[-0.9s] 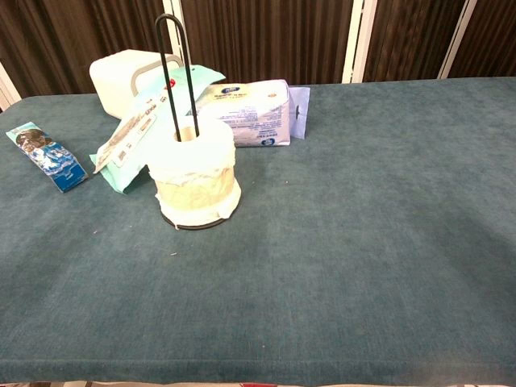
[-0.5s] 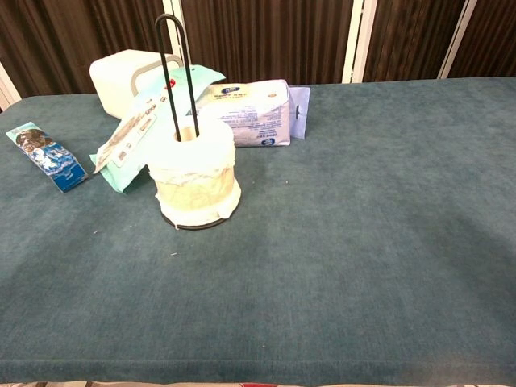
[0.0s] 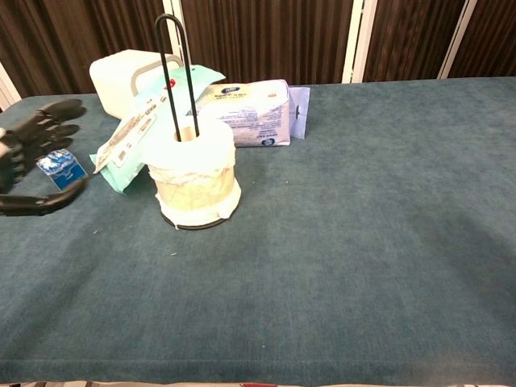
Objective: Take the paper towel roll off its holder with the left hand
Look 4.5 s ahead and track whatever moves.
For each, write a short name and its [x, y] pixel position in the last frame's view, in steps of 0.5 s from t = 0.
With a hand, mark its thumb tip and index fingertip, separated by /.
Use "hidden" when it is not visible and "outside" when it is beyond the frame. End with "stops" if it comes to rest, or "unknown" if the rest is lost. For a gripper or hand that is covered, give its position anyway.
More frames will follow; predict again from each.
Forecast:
white paper towel roll: [193, 170] [193, 170] [194, 168] [190, 113] [187, 81] hidden [53, 31] [69, 160] [94, 184] [89, 193]
black wire paper towel holder: [191, 139] [191, 139] [191, 139] [199, 139] [205, 140] stops
left robot hand: [85, 180]/[81, 102] [164, 187]/[150, 128] [185, 172]/[164, 119] [176, 110]/[156, 62] [170, 73]/[152, 27] outside outside [46, 161]/[44, 109] [64, 178]/[59, 115] [19, 160]/[10, 76]

